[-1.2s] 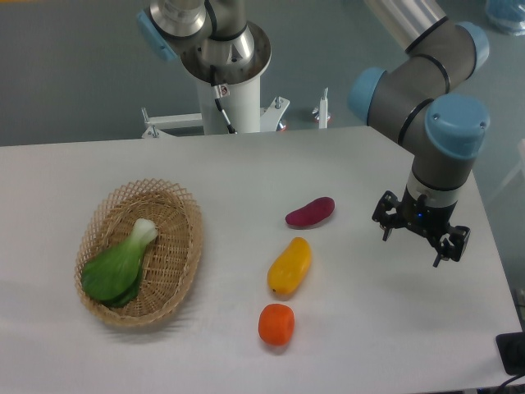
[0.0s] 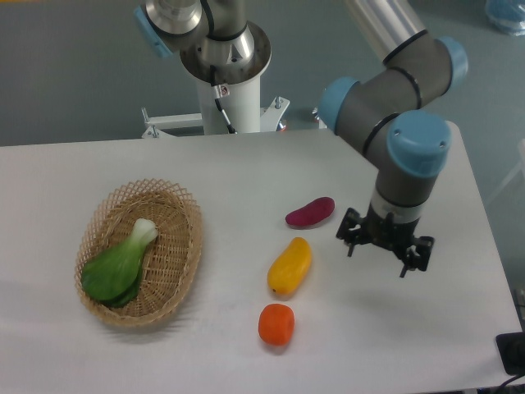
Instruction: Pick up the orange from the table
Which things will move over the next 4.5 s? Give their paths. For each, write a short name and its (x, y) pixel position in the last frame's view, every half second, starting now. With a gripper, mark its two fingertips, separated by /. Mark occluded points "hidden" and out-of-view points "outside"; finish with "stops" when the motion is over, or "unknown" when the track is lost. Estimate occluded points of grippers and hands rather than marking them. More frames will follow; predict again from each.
orange fruit: (276, 324) (276, 324) (276, 324) (276, 324) (276, 324) (277, 323) (297, 318) (342, 294) (366, 280) (382, 269)
gripper: (403, 270)/(356, 252) (351, 290)/(303, 275) (320, 308)/(273, 295) (301, 320)/(257, 306) (293, 328)/(249, 313) (289, 325)/(263, 317) (299, 322)/(274, 314) (356, 297)/(330, 289) (391, 272)/(365, 259) (394, 272)/(368, 258)

